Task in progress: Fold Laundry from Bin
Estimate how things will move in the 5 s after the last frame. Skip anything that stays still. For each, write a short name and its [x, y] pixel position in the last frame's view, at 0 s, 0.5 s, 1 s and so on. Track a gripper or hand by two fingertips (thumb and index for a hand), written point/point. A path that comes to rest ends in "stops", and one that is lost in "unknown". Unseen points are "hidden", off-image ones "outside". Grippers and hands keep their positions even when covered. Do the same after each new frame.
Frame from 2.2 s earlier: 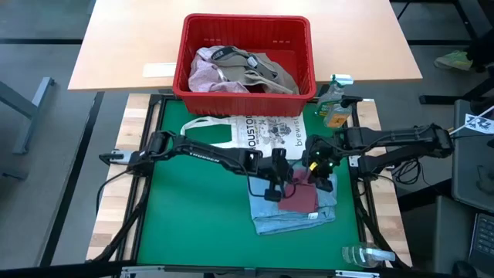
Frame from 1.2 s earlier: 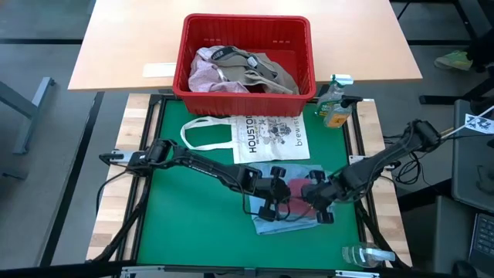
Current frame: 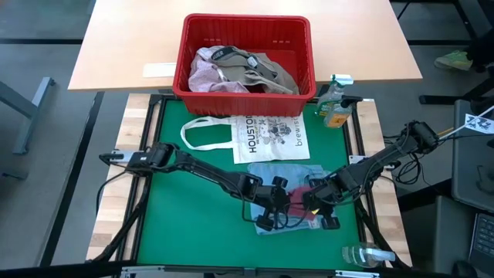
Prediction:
robot's left gripper: [286, 209]/[286, 209] [285, 211]/[285, 211] [284, 209]/[283, 213] [288, 203]/[286, 209] [293, 193]/[292, 199] [292, 187]/[290, 193] [293, 194]/[291, 200] [288, 207]/[286, 213] [285, 205]/[283, 211] [292, 196]/[291, 202] [292, 185]/[291, 191]
robot's right gripper: [316, 214]/[316, 214] [315, 218]/[315, 218] [316, 222]/[314, 214] [314, 215]/[311, 206] [308, 214]/[306, 205] [314, 212]/[311, 203] [313, 212]/[311, 203] [309, 205]/[307, 196] [312, 204]/[310, 195] [307, 206]/[305, 197] [307, 207]/[305, 198]

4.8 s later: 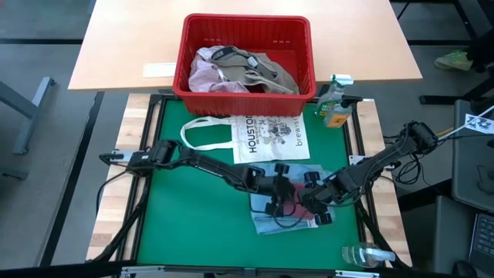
human hand: outside outside outside outside outside outside outside [207, 246]/[193, 237] [191, 222]/[176, 210] [189, 219]/[172, 207] [187, 221]/[168, 211]
robot's left gripper: [293, 189]/[292, 195] [290, 182]/[289, 188] [294, 190]/[293, 196] [288, 201]/[287, 207] [290, 202]/[288, 208] [290, 186]/[288, 192] [278, 130]/[277, 137] [245, 68]/[247, 73] [214, 45]/[218, 49] [205, 52]/[210, 54] [197, 58]/[202, 60]
robot's right gripper: [306, 207]/[304, 198] [310, 207]/[308, 198] [308, 208]/[306, 199] [308, 208]/[306, 198] [308, 208]/[305, 199] [308, 207]/[306, 198] [306, 202]/[304, 193] [301, 188]/[299, 179] [295, 168]/[294, 159] [293, 159]/[294, 151] [293, 162]/[294, 153]

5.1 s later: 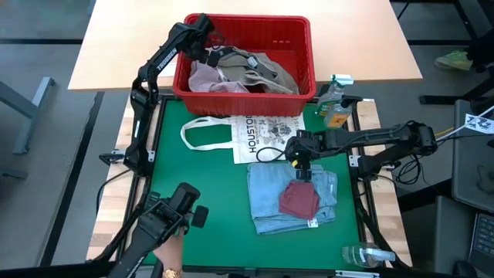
light pink shirt: [215, 74] [215, 76] [218, 72] [221, 68] [228, 59] [237, 43] [232, 57] [240, 81] [243, 97] [241, 102] [239, 105]
human hand: [186, 222]/[168, 212] [186, 228]/[169, 218] [193, 235]/[176, 224] [201, 243]/[184, 229] [205, 258]/[188, 244] outside outside outside outside outside outside
robot's left gripper: [197, 59]/[202, 60] [195, 70]/[200, 72] [210, 73]/[210, 73] [229, 55]/[229, 55] [237, 26]/[237, 26] outside outside [237, 35]/[237, 35] [241, 48]/[241, 48] stops
robot's right gripper: [293, 162]/[293, 153] [291, 161]/[292, 153] [290, 161]/[290, 153] [288, 161]/[288, 152] [288, 159]/[288, 151] [281, 145]/[282, 136] [271, 113]/[275, 103] [270, 105]/[274, 95] [269, 130]/[270, 119] [261, 125]/[263, 115] [250, 126]/[252, 116]

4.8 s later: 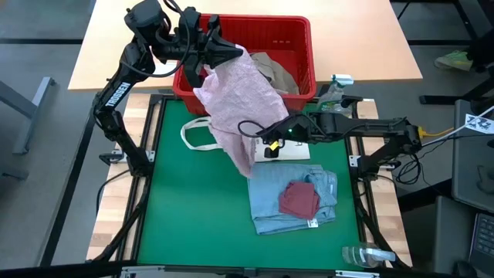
light pink shirt: [240, 105] [238, 105] [239, 107] [239, 113] [239, 119] [241, 150] [249, 185] [261, 198] [257, 189] [247, 178] [250, 175]
robot's left gripper: [242, 51]/[242, 51] [242, 54]/[242, 54] [242, 58]/[242, 58] [225, 62]/[225, 62] [199, 83]/[199, 83] [176, 132]/[176, 132] [168, 152]/[168, 152] [166, 174]/[166, 174] [181, 158]/[181, 158] [209, 135]/[209, 135] [231, 128]/[231, 128]
robot's right gripper: [254, 130]/[256, 120] [248, 124]/[250, 117] [255, 116]/[255, 114] [283, 101]/[283, 100] [311, 97]/[312, 96] [320, 131]/[319, 130] [342, 180]/[342, 179] [365, 201]/[364, 200] [347, 181]/[346, 179] [310, 143]/[310, 143] [315, 136]/[315, 136]

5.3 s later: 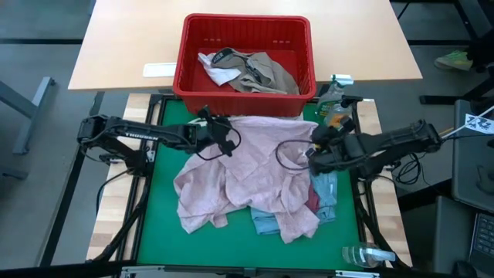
robot's left gripper: [229, 120]/[229, 120] [233, 125]/[236, 131] [217, 197]/[218, 201] [203, 222]/[203, 224] [174, 203]/[174, 203] [160, 193]/[160, 193] [195, 200]/[195, 200] [215, 204]/[215, 204] [219, 198]/[219, 198] stops
robot's right gripper: [320, 128]/[320, 128] [325, 123]/[326, 123] [327, 122]/[327, 122] [327, 124]/[327, 124] [327, 124]/[327, 124] [327, 124]/[327, 124] [326, 125]/[327, 123] [320, 132]/[326, 123] [296, 171]/[301, 165] [293, 181]/[298, 174] [293, 187]/[295, 178]

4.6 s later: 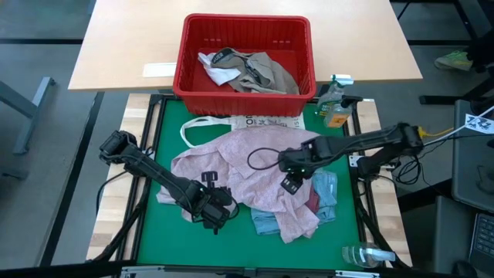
light pink shirt: [249, 178] [249, 178] [249, 178] [249, 178] [249, 178] [250, 180] [250, 187] stops
robot's left gripper: [221, 197]/[221, 197] [222, 195]/[222, 195] [222, 196]/[222, 196] [218, 206]/[218, 206] [207, 215]/[207, 215] [190, 223]/[190, 223] [179, 223]/[179, 223] [193, 225]/[193, 225] [207, 223]/[207, 223] [216, 215]/[216, 215] [237, 216]/[237, 216]
robot's right gripper: [291, 182]/[297, 176] [294, 187]/[295, 178] [296, 187]/[293, 178] [292, 193]/[289, 186] [296, 187]/[296, 186] [324, 193]/[324, 192] [339, 212]/[339, 211] [347, 207]/[347, 206] [349, 209]/[349, 208] [348, 209]/[347, 205] [353, 216]/[351, 207]

